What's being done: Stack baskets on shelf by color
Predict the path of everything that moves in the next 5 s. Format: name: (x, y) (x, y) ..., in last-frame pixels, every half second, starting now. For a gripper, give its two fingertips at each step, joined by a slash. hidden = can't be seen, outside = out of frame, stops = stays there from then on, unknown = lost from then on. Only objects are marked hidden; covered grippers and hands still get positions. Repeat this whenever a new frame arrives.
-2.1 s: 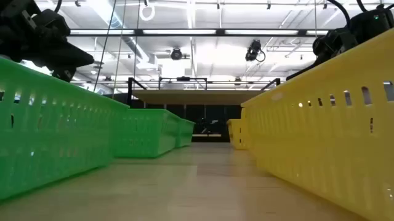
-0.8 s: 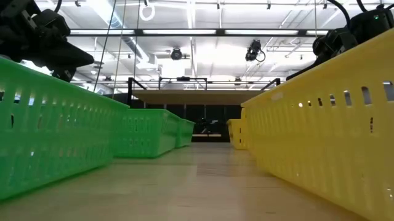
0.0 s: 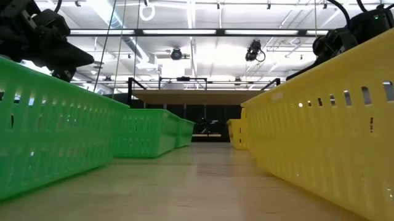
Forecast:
gray plastic bin with handle slots: hidden hidden hidden hidden hidden hidden hidden hidden hidden (95, 56) (120, 53)
robot's left gripper: (92, 62)/(91, 60) (93, 56)/(92, 53) outside outside outside (112, 5)/outside (60, 63)/(60, 54) (59, 88)/(60, 83) (41, 119)/(41, 119) (55, 81)/(55, 81) (109, 25)/(109, 25)
robot's right gripper: (286, 80)/(286, 80) (286, 80)/(286, 80) (283, 73)/(283, 73) (270, 15)/(270, 15) outside outside (241, 0)/(241, 3) outside (252, 1)/(252, 3) (252, 5)/(252, 7) (251, 9)/(251, 11)

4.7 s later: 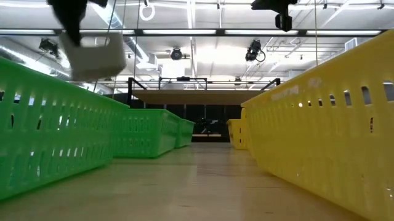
gray plastic bin with handle slots: (95, 56) (137, 50) (166, 54) (186, 65) (190, 72) stops
green plastic basket: (54, 128) (54, 128) (54, 128) (54, 128) (54, 128) (54, 128) (54, 128) (54, 128) (54, 128) (53, 128) (38, 106)
robot's left gripper: (78, 46)/(78, 46) (130, 28)/(129, 28) (154, 48)/(154, 48) (175, 58)/(175, 58) (178, 48)/(179, 48) (151, 30)/(150, 23) (135, 29)/(128, 10) outside outside outside outside
robot's right gripper: (252, 6)/(252, 8) (251, 10)/(251, 12) (254, 5)/(254, 7) outside outside (244, 5)/(244, 7) (258, 11)/(259, 18) (271, 15)/(271, 32) (274, 11)/(273, 35) (280, 11)/(278, 36) (279, 13)/(278, 37)

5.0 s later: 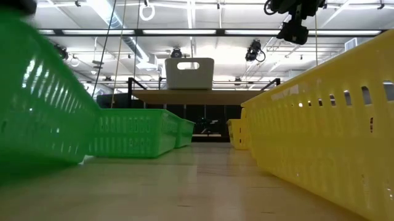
gray plastic bin with handle slots: (190, 74) (190, 74) (190, 74) (190, 74) (190, 74) (190, 74) (190, 74) (197, 73) stops
green plastic basket: (38, 106) (79, 34) (161, 23) (181, 11) (153, 29) (139, 63) (146, 72) (154, 73) (155, 76) stops
robot's left gripper: outside outside outside outside (150, 15)/(150, 15) (124, 51)/(124, 51) (138, 64)/(137, 64) (146, 65)/(146, 65) (145, 68)/(145, 68) (146, 60)/(146, 60) (151, 28)/(153, 25)
robot's right gripper: (279, 13)/(278, 37) (274, 13)/(273, 36) (273, 12)/(273, 36) (290, 21)/(291, 44) (278, 25)/(281, 46) (275, 30)/(280, 49) (273, 29)/(279, 48) (272, 29)/(280, 48) (272, 29)/(280, 48) (273, 25)/(280, 45) (280, 15)/(284, 38)

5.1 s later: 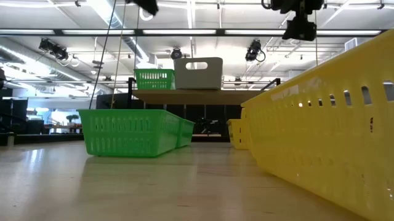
yellow plastic basket: (330, 127) (330, 127) (330, 127) (330, 127) (338, 103) (334, 109) (287, 50) (258, 27) (259, 26) (263, 46) (258, 60)
robot's left gripper: (155, 16)/(158, 12) outside outside outside outside outside outside outside outside (209, 24)/(211, 19) (212, 45)/(214, 43)
robot's right gripper: (283, 14)/(284, 38) (318, 15)/(306, 49) outside/(347, 1) outside outside outside outside outside (255, 7)/(255, 7) (263, 41)/(263, 41) (257, 53)/(257, 53)

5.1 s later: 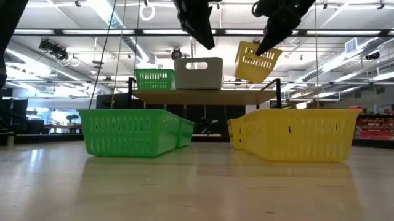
yellow plastic basket: (257, 62) (253, 70) (250, 76) (249, 79) stops
robot's left gripper: (211, 48)/(212, 46) (213, 50)/(215, 49) (214, 48)/(217, 46) (206, 31)/(209, 28) (187, 29)/(187, 27) (191, 48)/(190, 48) (197, 61)/(197, 60) (202, 58)/(203, 57) (206, 56)/(206, 56) (206, 54)/(206, 53) (215, 5)/(216, 3)
robot's right gripper: (256, 55)/(256, 55) (251, 69)/(251, 69) (250, 71)/(250, 71) (251, 69)/(251, 70) (254, 38)/(254, 42) (262, 10)/(261, 18) (263, 7)/(262, 17) (263, 7)/(262, 17) (263, 7)/(262, 17) (263, 7)/(262, 17) (279, 4)/(278, 17)

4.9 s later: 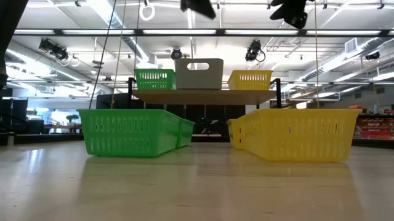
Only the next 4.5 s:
robot's left gripper: (214, 18)/(215, 16) outside outside (95, 22)/(85, 9) (103, 55)/(89, 41) (103, 52)/(90, 36) (42, 40)/(11, 13) (47, 39)/(17, 13) (54, 38)/(26, 15) (62, 38)/(38, 16)
robot's right gripper: (273, 6)/(272, 18) outside/(286, 10) outside/(274, 26) (291, 13)/(285, 49) (339, 26)/(319, 67) (318, 54)/(303, 80) outside outside outside outside

